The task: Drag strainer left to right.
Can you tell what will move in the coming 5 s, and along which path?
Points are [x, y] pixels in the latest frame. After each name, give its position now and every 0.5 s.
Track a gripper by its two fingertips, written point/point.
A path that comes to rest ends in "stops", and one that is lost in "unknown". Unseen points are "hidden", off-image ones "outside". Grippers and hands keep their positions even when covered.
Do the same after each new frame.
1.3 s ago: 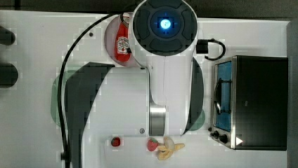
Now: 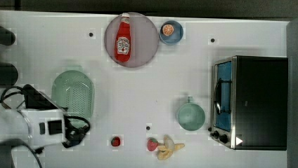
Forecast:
green oval strainer: [73, 99] [73, 99] [73, 99] [72, 98] [73, 99] [77, 100] [92, 100] [112, 99] [132, 99] [145, 99] [152, 100]
gripper: [81, 129]/[58, 111] [53, 124]/[40, 102] [70, 130]/[66, 110] [79, 119]/[78, 100] [86, 112]/[86, 94] [93, 116]/[95, 98] [109, 114]/[110, 96] [126, 116]/[127, 97] [145, 113]/[148, 95] [158, 113]/[157, 94] [166, 113]/[167, 94]

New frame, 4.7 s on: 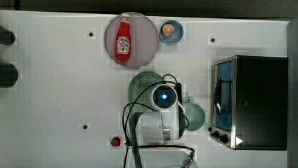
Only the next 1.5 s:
gripper: [162, 112]/[162, 93] [164, 111]/[162, 92] [170, 114]/[163, 92] [174, 128]/[156, 98]

